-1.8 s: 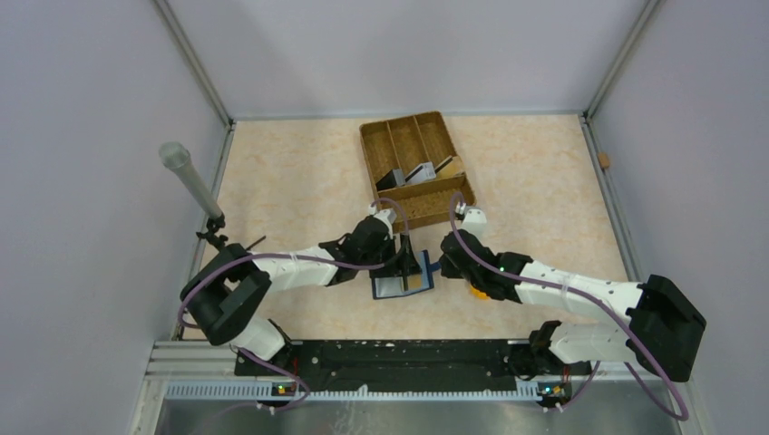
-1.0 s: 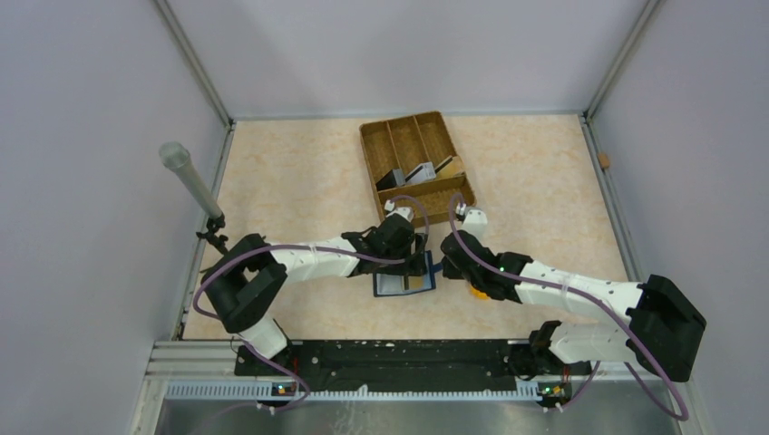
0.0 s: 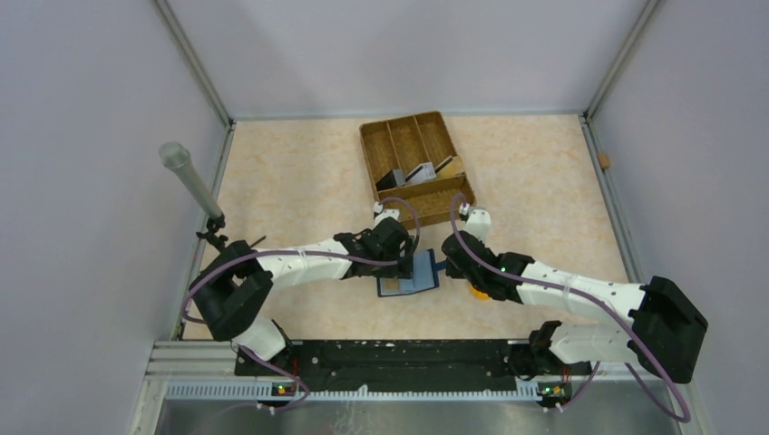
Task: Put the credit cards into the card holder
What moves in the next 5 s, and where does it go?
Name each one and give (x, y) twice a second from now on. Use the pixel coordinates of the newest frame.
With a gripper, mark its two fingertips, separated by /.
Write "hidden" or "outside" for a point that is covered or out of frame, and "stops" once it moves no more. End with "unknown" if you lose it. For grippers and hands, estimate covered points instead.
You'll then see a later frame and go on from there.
robot's left gripper: (382, 270)/(410, 272) (374, 267)/(405, 268) (348, 242)/(380, 242) (312, 223)/(345, 223) (307, 223)/(340, 223) (308, 224)/(341, 224) (309, 225)/(342, 225) (312, 225)/(344, 225) stops
robot's right gripper: (450, 258)/(450, 258) (450, 258)/(451, 258) (445, 254)/(470, 255) (425, 190)/(453, 188) (418, 177)/(444, 171) (417, 179)/(442, 171) (420, 177)/(445, 169) (423, 174)/(448, 167) (430, 169)/(440, 166) (433, 164)/(440, 162) (437, 160)/(439, 159)

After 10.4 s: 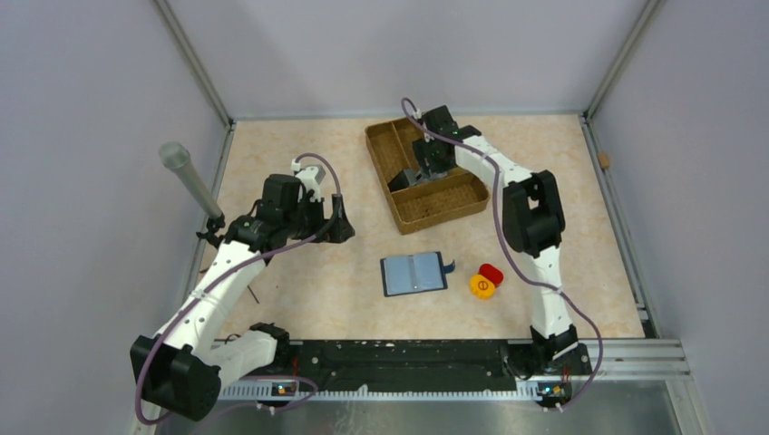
robot's left gripper: (322, 230)/(352, 231) (322, 230)/(352, 231) (322, 231)/(353, 232) (323, 231)/(353, 232) (324, 231)/(354, 232) (324, 231)/(354, 233) (324, 231)/(354, 233) (324, 231)/(354, 233) (325, 231)/(354, 233) (327, 228)/(357, 230) (332, 195)/(361, 199)
robot's right gripper: (428, 175)/(449, 167) (430, 175)/(452, 168) (432, 174)/(453, 167) (433, 173)/(451, 167) (437, 169)/(449, 165) (441, 165)/(447, 163) (443, 162)/(447, 161) (443, 161)/(446, 160) (440, 160)/(442, 159) (437, 156)/(437, 156) (438, 143)/(438, 143)

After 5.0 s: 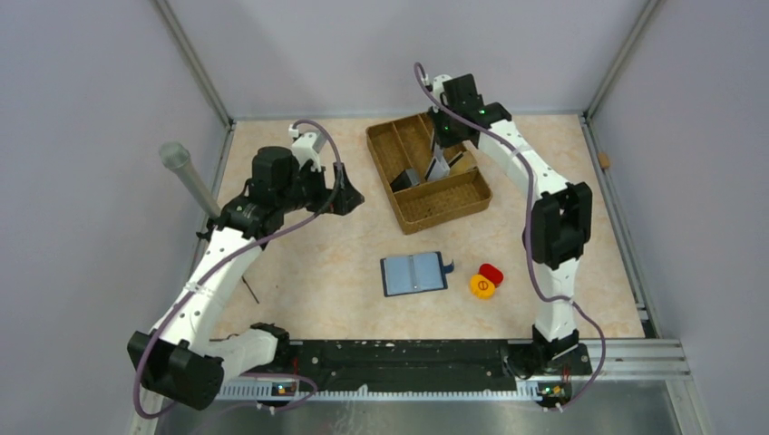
silver credit card with black stripe: (437, 165) (436, 168) (427, 197) (411, 260) (409, 260) (398, 242) (401, 241) (414, 252) (421, 267) stops
robot's left gripper: (332, 193)/(362, 197) (343, 184)/(370, 189) (371, 233)/(387, 237) (392, 261)/(403, 271) (402, 276)/(402, 276) (395, 253)/(395, 253) (398, 253)/(398, 254) (374, 273)/(396, 268) (373, 285)/(392, 279) (380, 282)/(393, 278) (384, 284)/(392, 281)
robot's right gripper: (438, 142)/(438, 142) (436, 146)/(436, 146) (431, 197)/(431, 197) (410, 253)/(410, 253) (411, 251)/(415, 245) (408, 252)/(413, 249) (401, 240)/(401, 239) (420, 250)/(420, 250) (422, 263)/(422, 263) (422, 265)/(422, 265) (420, 269)/(420, 269)

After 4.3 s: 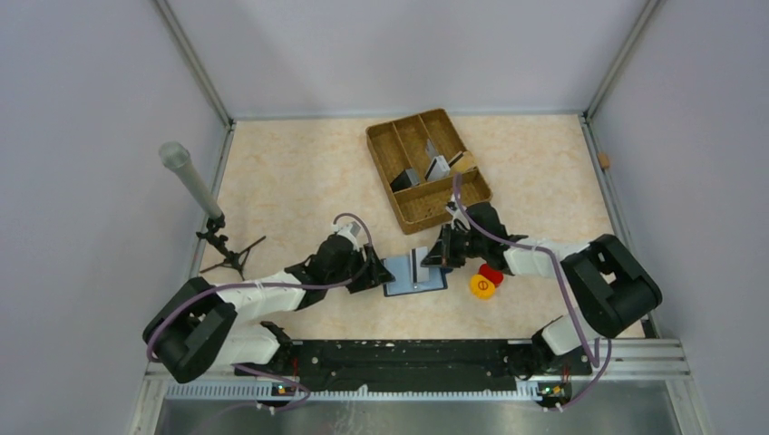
silver credit card with black stripe: (421, 267) (419, 268) (417, 270) (410, 272) (407, 273) (414, 273) (411, 276) stops
robot's left gripper: (378, 283)/(394, 278) (383, 283)/(392, 280) (384, 284)/(391, 281) (386, 284)/(392, 282) (385, 284)/(391, 282) (381, 278)/(389, 275) (393, 275)/(397, 274) (372, 268)/(396, 262) (329, 213)/(360, 211) (310, 221)/(343, 222) (308, 221)/(342, 222)
robot's right gripper: (422, 263)/(422, 263) (422, 269)/(422, 269) (418, 269)/(418, 269) (413, 273)/(413, 273) (405, 270)/(409, 271) (414, 270)/(427, 269) (409, 276)/(417, 274) (408, 257)/(430, 250) (410, 185)/(441, 177) (400, 181)/(428, 172) (401, 183)/(428, 173)

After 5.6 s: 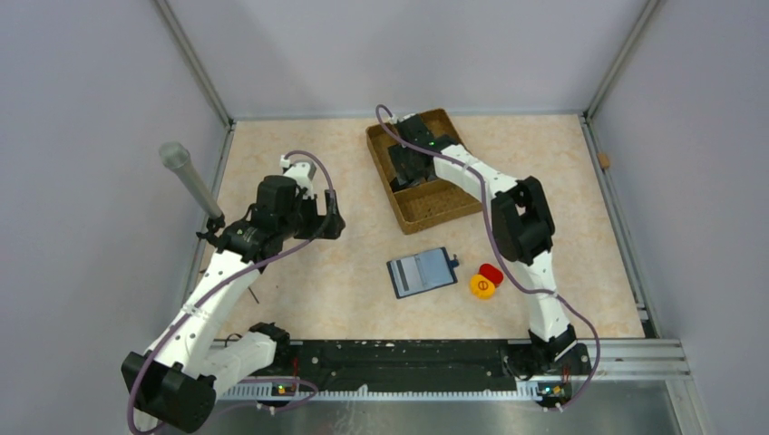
black credit card: (404, 180) (405, 180) (411, 176) (426, 188) (415, 273) (412, 276) (402, 275) (411, 272) (413, 274) stops
robot's left gripper: (309, 222)/(342, 223) (310, 223)/(343, 224) (314, 223)/(346, 226) (345, 227)/(369, 233) (395, 263)/(409, 272) (409, 275)/(409, 275) (399, 275)/(399, 275) (410, 271)/(410, 271) (412, 274)/(412, 274) stops
robot's right gripper: (406, 178)/(429, 169) (412, 173)/(421, 170) (415, 160)/(415, 160) (428, 185)/(428, 185) (419, 266)/(419, 266) (415, 267)/(416, 265) (442, 243)/(466, 240) (450, 253)/(463, 252) (457, 256)/(460, 256) (462, 257)/(463, 257) (464, 258)/(464, 258)

